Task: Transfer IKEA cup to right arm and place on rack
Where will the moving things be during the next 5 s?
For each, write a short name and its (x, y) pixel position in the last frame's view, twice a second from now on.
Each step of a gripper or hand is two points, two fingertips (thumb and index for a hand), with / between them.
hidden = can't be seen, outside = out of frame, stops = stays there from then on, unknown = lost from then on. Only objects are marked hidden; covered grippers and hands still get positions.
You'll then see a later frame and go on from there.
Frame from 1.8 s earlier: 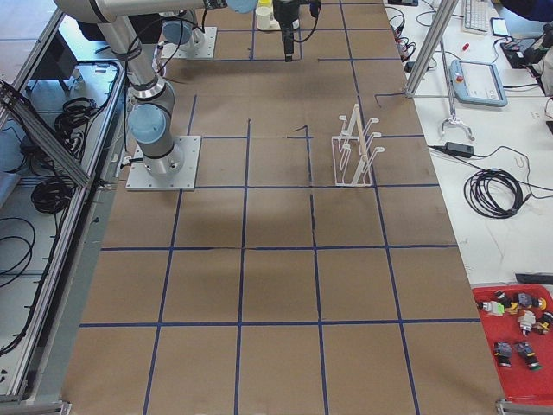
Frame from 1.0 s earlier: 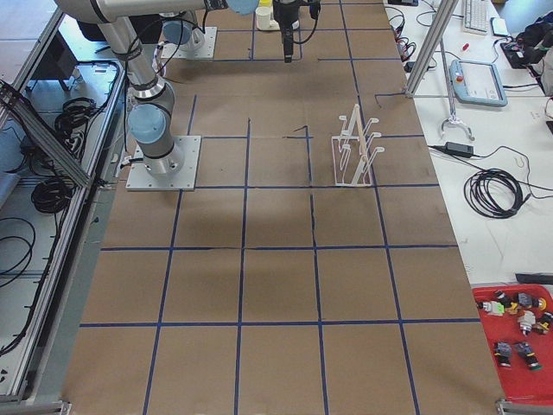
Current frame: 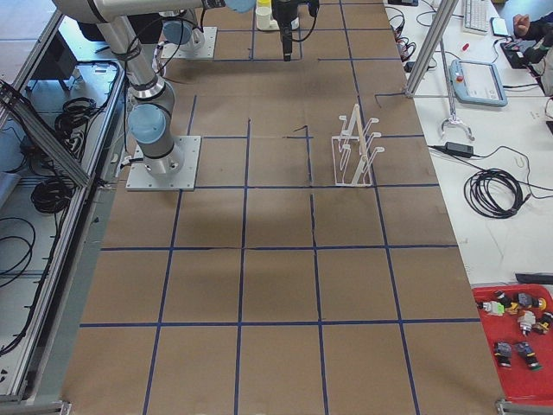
human hand: (526, 17)/(518, 16) (519, 35)/(512, 36) outside outside outside outside outside outside outside outside outside
robot's left gripper: outside outside outside outside outside outside/(294, 8) (292, 12)/(292, 21) (291, 14)/(291, 23) (292, 18)/(292, 19) (293, 12)/(293, 12) outside
robot's right gripper: (286, 43)/(287, 60) (285, 43)/(287, 61) (285, 43)/(287, 61) (287, 41)/(288, 59) (303, 31)/(303, 51) (318, 25)/(315, 49) (325, 16)/(317, 43) (314, 18)/(305, 44) (307, 20)/(299, 45) stops

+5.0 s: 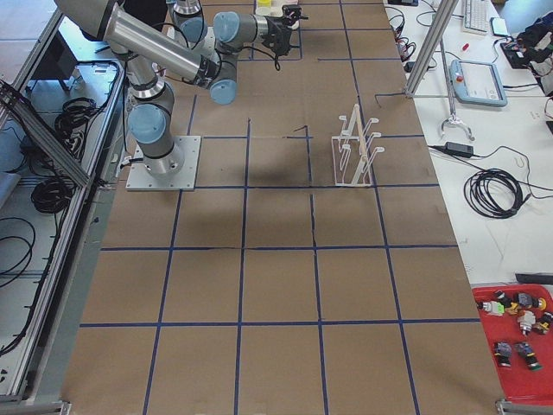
light blue cup: hidden hidden hidden hidden (329, 0) (331, 5) (334, 14) (314, 29) (308, 33) (304, 35) (301, 37)
robot's left gripper: outside outside outside outside outside outside (325, 13)/(325, 13) (305, 28)/(305, 28) (294, 33)/(294, 33) stops
robot's right gripper: (307, 20)/(299, 45) (308, 19)/(299, 44) (309, 20)/(300, 45) (311, 22)/(301, 47) (311, 25)/(301, 49) (309, 32)/(296, 53) (306, 35)/(292, 54) (304, 31)/(290, 49) (306, 30)/(292, 48) (303, 34)/(288, 51) (303, 35)/(288, 52)

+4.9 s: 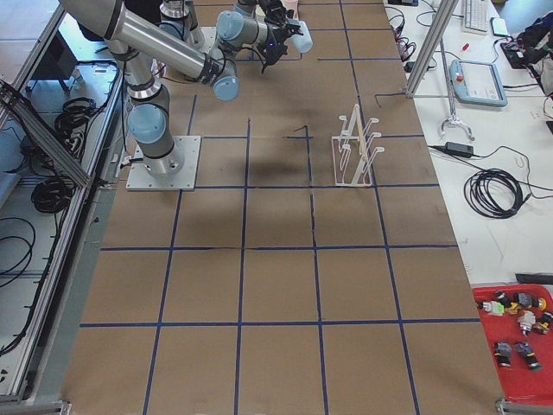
robot's left gripper: (291, 35)/(291, 35) (292, 35)/(291, 35) (292, 35)/(291, 35) (292, 35)/(291, 35) (291, 35)/(291, 35) (292, 34)/(291, 35) (292, 34)/(291, 34) (292, 34)/(291, 34) (293, 33)/(292, 34) (299, 30)/(286, 33) (309, 19)/(291, 25)
robot's right gripper: (302, 35)/(287, 52) (307, 35)/(291, 52) (311, 35)/(296, 52) (312, 36)/(297, 52) (312, 36)/(296, 53) (312, 37)/(297, 53) (314, 34)/(299, 50) stops

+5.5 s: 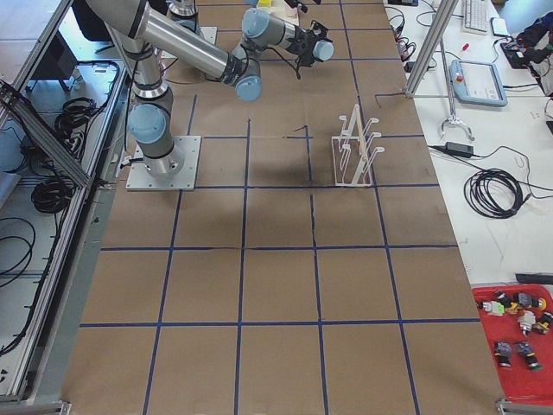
light blue cup: (321, 50) (350, 67) (378, 84) (382, 99) (380, 112) (374, 124) (371, 131) stops
human hand: outside outside (509, 7)/(499, 13) (516, 22)/(509, 24) (521, 30)/(515, 31) outside outside outside outside outside outside
robot's left gripper: (321, 5)/(308, 12) outside/(324, 8) (325, 3)/(323, 12) outside/(317, 8) outside outside outside outside outside outside (266, 0)/(266, 10)
robot's right gripper: (330, 43)/(322, 60) (356, 54)/(352, 73) (385, 75)/(383, 93) (397, 85)/(398, 101) (387, 102)/(387, 118) (385, 109)/(385, 125) (384, 104)/(383, 125) (386, 93)/(385, 115) (384, 61)/(386, 83) (367, 37)/(368, 62) (345, 23)/(340, 51)

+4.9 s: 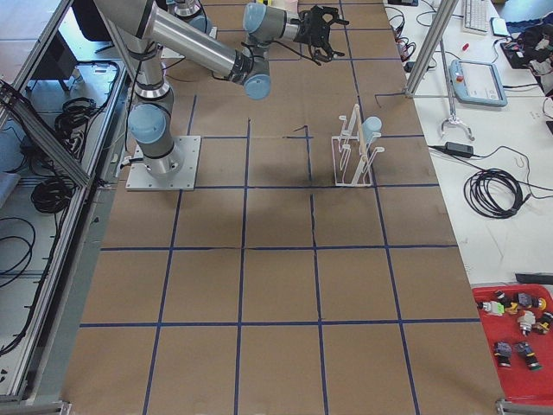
robot's left gripper: outside/(267, 7) (265, 8)/(265, 17) (265, 12)/(265, 21) (264, 13)/(264, 20) (264, 18)/(264, 19) (268, 9)/(268, 9) outside outside outside outside outside
robot's right gripper: (348, 26)/(344, 54) (335, 18)/(328, 45) (334, 19)/(326, 46) (334, 20)/(326, 46) (334, 19)/(326, 46) (334, 20)/(326, 46) (334, 21)/(326, 47) stops

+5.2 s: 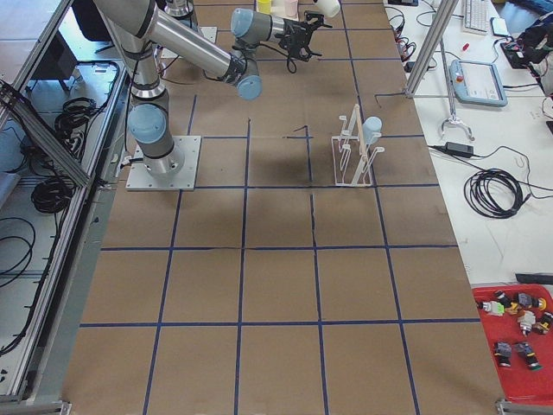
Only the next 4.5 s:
white cup: (328, 4) (321, 12) (314, 19) (307, 26) stops
robot's left gripper: (319, 2)/(319, 2) (305, 16)/(304, 16) (297, 27)/(296, 27) stops
robot's right gripper: (332, 29)/(322, 54) (322, 28)/(311, 50) (316, 25)/(303, 45) (310, 31)/(297, 50) (308, 28)/(295, 46) (309, 26)/(295, 43) (314, 24)/(299, 41) (318, 22)/(303, 40) stops

